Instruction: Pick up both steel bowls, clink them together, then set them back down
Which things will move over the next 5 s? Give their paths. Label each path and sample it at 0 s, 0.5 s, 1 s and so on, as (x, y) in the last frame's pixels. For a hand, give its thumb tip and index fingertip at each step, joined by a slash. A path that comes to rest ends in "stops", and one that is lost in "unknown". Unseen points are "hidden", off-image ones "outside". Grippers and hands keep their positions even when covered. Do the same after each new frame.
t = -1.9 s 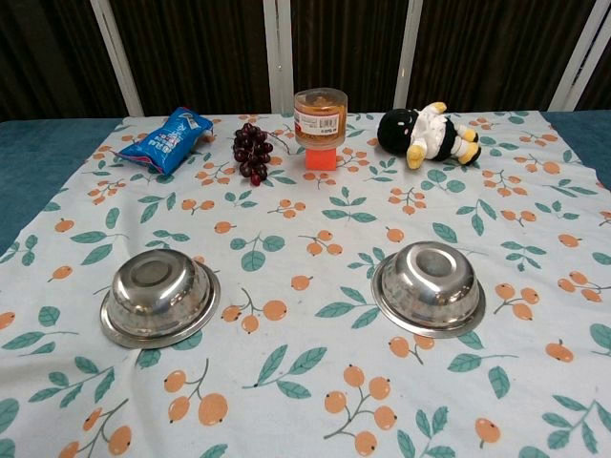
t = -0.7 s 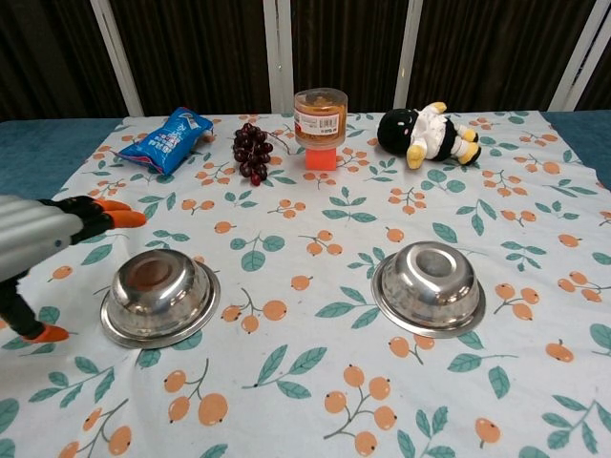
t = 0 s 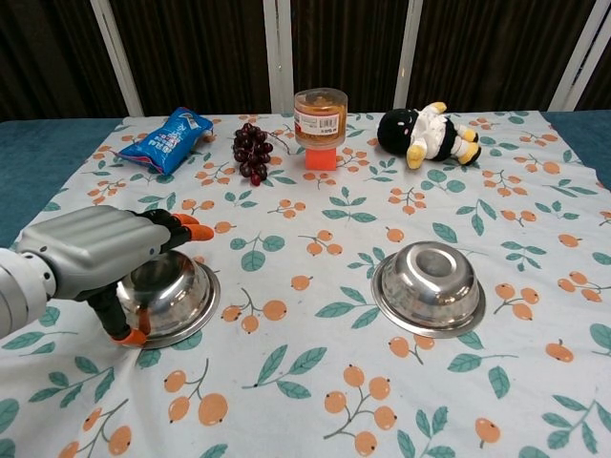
steel bowl: (160, 298) (160, 299) (166, 285) (139, 210) (93, 168) (58, 153) (47, 154) (52, 162) (58, 167) (61, 163) (100, 129)
steel bowl: (429, 289) (429, 289) (429, 289) (429, 289) (429, 289) (424, 285) (421, 281) (421, 282) (422, 283) (428, 274) (426, 207)
left robot hand: (145, 339)/(212, 234) (147, 343)/(204, 257) (152, 330)/(209, 246) (122, 262)/(182, 165) (77, 221)/(138, 120) (43, 205)/(103, 105) (36, 206)/(94, 109) (41, 212)/(97, 118) (45, 217)/(102, 123) (48, 215)/(103, 119) (91, 188)/(138, 69)
right robot hand: outside outside outside (609, 301)/(567, 199) (543, 326)/(480, 227) (470, 345)/(391, 249) (453, 325)/(377, 236) (446, 310)/(376, 230) (450, 319)/(385, 241) (454, 309)/(395, 234) (440, 245)/(411, 162)

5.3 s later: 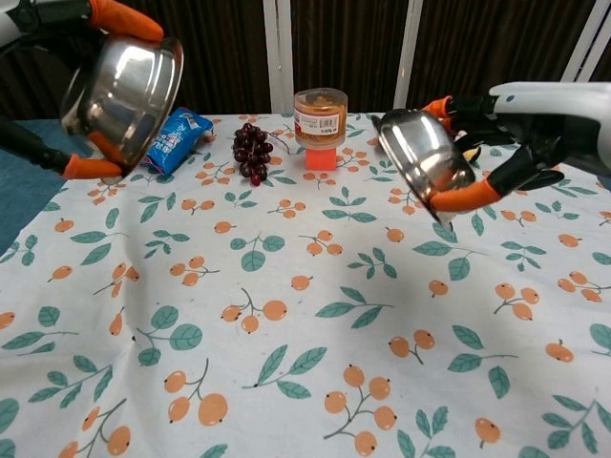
steel bowl: (127, 107) (188, 96) (232, 109) (264, 132) (268, 136) (262, 135) (276, 135) (297, 146) (282, 147) (223, 213) (173, 268)
steel bowl: (424, 162) (415, 112) (361, 113) (330, 113) (353, 118) (386, 125) (377, 118) (377, 111) (412, 113) (476, 168) (474, 228)
left robot hand: (120, 171)/(161, 36) (182, 167)/(221, 18) (223, 179)/(264, 28) (264, 204)/(306, 52) (267, 217)/(311, 53) (248, 225)/(311, 41) (266, 221)/(323, 44) (288, 234)/(349, 56) (273, 238)/(342, 52) (207, 281)/(276, 149) (152, 320)/(219, 224)
right robot hand: (432, 202)/(421, 114) (426, 95)/(425, 73) (363, 94)/(374, 75) (320, 94)/(340, 75) (347, 101)/(365, 80) (391, 105)/(399, 84) (379, 94)/(391, 78) (379, 86)/(391, 70) (419, 98)/(424, 72) (488, 195)/(459, 122) (497, 270)/(445, 182)

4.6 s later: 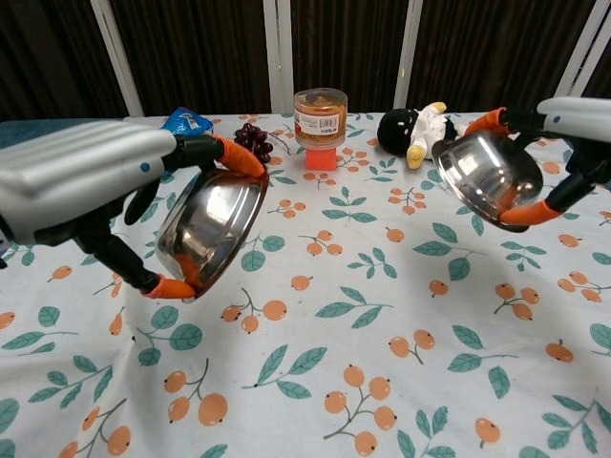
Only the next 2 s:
steel bowl: (212, 230) (163, 278) (178, 293) (187, 302) (189, 304)
steel bowl: (489, 180) (471, 240) (472, 264) (473, 274) (473, 274)
left robot hand: (194, 292)/(263, 174) (141, 327)/(208, 237) (145, 326)/(219, 221) (151, 323)/(225, 207) outside
right robot hand: (501, 218)/(465, 134) (496, 283)/(440, 194) (488, 305)/(435, 215) (480, 313)/(428, 217) outside

